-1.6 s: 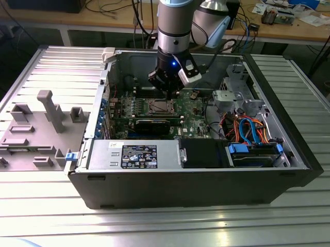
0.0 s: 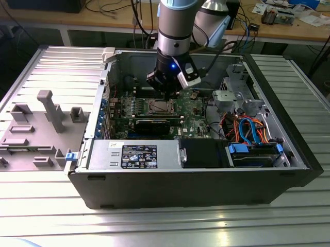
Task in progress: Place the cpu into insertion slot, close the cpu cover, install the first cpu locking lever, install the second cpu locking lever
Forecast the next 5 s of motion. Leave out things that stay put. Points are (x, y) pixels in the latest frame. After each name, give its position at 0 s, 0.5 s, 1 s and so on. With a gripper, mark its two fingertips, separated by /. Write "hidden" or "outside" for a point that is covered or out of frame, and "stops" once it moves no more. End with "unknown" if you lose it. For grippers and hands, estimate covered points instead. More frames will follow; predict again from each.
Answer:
metal cpu locking lever: (166, 103) (164, 104) (162, 106) (160, 107) stops
gripper: (167, 100)/(166, 100) (167, 101)/(167, 101) (167, 101)/(167, 101) (167, 101)/(166, 101) (166, 101)/(166, 101) (166, 101)/(166, 101) (166, 102)/(166, 102) (165, 103)/(165, 103) (164, 104)/(164, 104) stops

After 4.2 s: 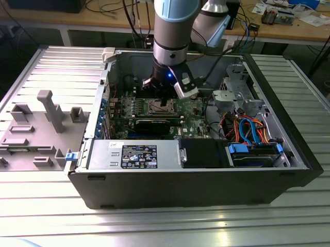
gripper: (164, 105)/(164, 105) (163, 105)/(163, 105) (163, 106)/(163, 106) (164, 107)/(163, 107) (162, 109)/(162, 109) (157, 109)/(156, 109) (151, 112)/(150, 112) (150, 113)/(150, 113) stops

